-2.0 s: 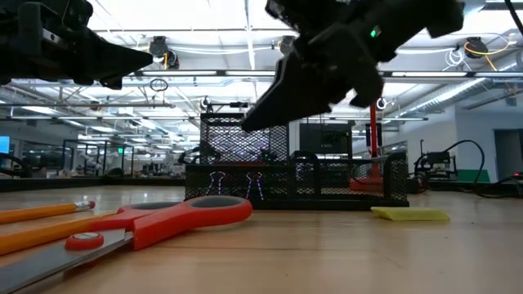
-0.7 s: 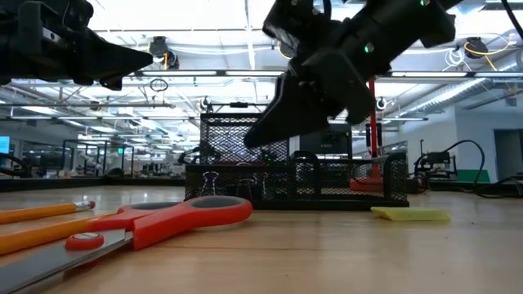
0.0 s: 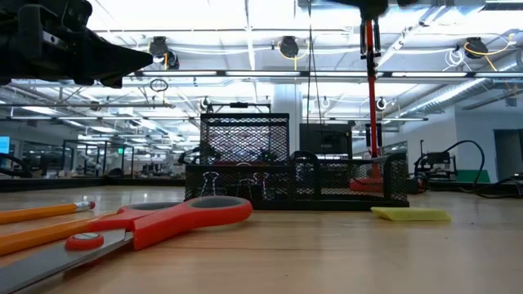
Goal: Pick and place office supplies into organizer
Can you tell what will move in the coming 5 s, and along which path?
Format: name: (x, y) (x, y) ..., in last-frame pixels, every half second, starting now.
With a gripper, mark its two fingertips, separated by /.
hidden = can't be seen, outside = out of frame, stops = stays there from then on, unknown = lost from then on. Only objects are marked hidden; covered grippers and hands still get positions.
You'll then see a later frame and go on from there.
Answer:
yellow eraser: (411, 214) (411, 214) (411, 214) (411, 214) (411, 214) (411, 214) (411, 214) (408, 213) (421, 216) (442, 213) (438, 188)
robot's right gripper: outside (358, 53)/(358, 53) (407, 70)/(407, 70) (408, 75)/(407, 76) (401, 117)/(376, 123) (424, 194)/(393, 193) (417, 224)/(390, 218) (410, 243)/(392, 237) (396, 207)/(395, 206) (422, 209)/(404, 208) (489, 252)/(427, 239)

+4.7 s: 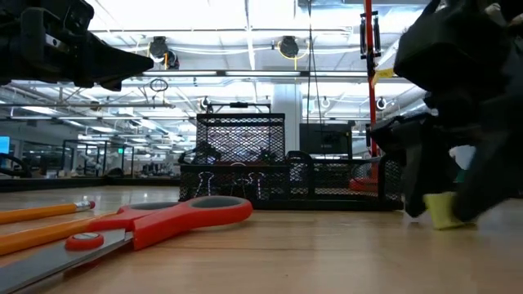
yellow eraser: (449, 210) (432, 173) (415, 135) (398, 98) (376, 69) (371, 65) (372, 68) (355, 78) (313, 99) (271, 120) (248, 136)
robot's right gripper: (457, 221)/(412, 217) (486, 252)/(434, 240) (460, 238)/(452, 237) (394, 106)/(391, 106) (367, 61)/(365, 62) (375, 97)/(374, 98) (374, 88)/(373, 89) (342, 63)/(341, 63) (263, 102)/(263, 102) (243, 138)/(243, 138) (244, 140)/(244, 141)

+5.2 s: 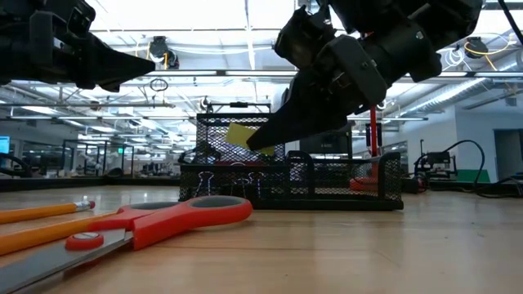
yellow eraser: (251, 140) (265, 169) stops
robot's left gripper: (155, 66)/(155, 66) (155, 66)/(155, 66) (155, 66)/(155, 66) (155, 66)/(155, 66) (155, 66)/(155, 66) (153, 82)/(153, 82) (158, 87)/(158, 87) (165, 65)/(165, 65) (60, 71)/(59, 70) (60, 148)/(62, 147) (58, 171)/(81, 168)
robot's right gripper: (248, 146)/(247, 147) (254, 157)/(254, 158) (234, 119)/(234, 123) (276, 103)/(276, 103) (291, 61)/(291, 61) (318, 14)/(318, 14) (356, 32)/(356, 32) (358, 48)/(358, 48) (356, 40)/(356, 41) (362, 10)/(362, 10) (360, 16)/(360, 16)

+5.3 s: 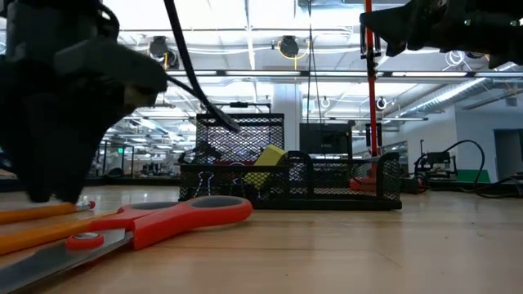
orange pencil: (44, 212) (44, 212) (43, 212) (47, 211) (56, 211) (80, 196) (80, 103) (168, 49) (230, 26) (253, 51) (275, 75)
robot's left gripper: (38, 202)/(63, 204) outside/(14, 257) (5, 247)/(19, 254) (33, 245)/(38, 247) (72, 231)/(76, 233) (119, 192)/(121, 192) (124, 97)/(125, 97) outside outside (321, 25)/(321, 24) (292, 44)/(292, 42)

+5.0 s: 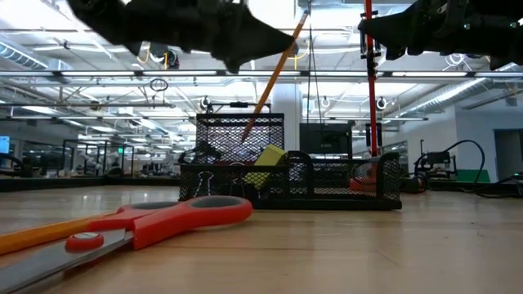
orange pencil: (275, 75) (266, 106) (265, 127) (261, 134) stops
robot's left gripper: (292, 44)/(292, 42) (281, 74)/(281, 73) (283, 98)/(283, 97) (280, 116)/(280, 115) (281, 111)/(283, 107) (280, 48)/(283, 34) (205, 32)/(206, 20) (158, 162)/(159, 151) (94, 145)/(65, 108) (43, 241)/outside outside
robot's right gripper: (359, 25)/(358, 25) (359, 22)/(359, 22) (359, 22)/(359, 23) (359, 22)/(359, 22) (359, 22)/(359, 22) (359, 22)/(359, 22) (359, 24)/(359, 24) (359, 23)/(359, 23) (360, 15)/(360, 15) stops

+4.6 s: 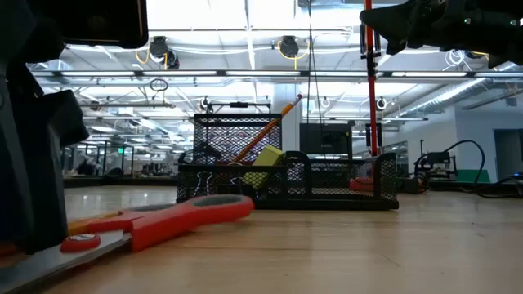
orange pencil: (56, 232) (56, 224) (46, 219) (34, 214) (25, 211) (25, 211) (25, 211) (25, 211) (25, 211) hidden hidden
robot's left gripper: (25, 249)/outside outside outside outside (58, 37)/(67, 3) (21, 66)/(54, 28) (73, 123)/(108, 107) (33, 141)/(67, 140) outside/(24, 165) outside/(19, 227) (37, 180)/(64, 182)

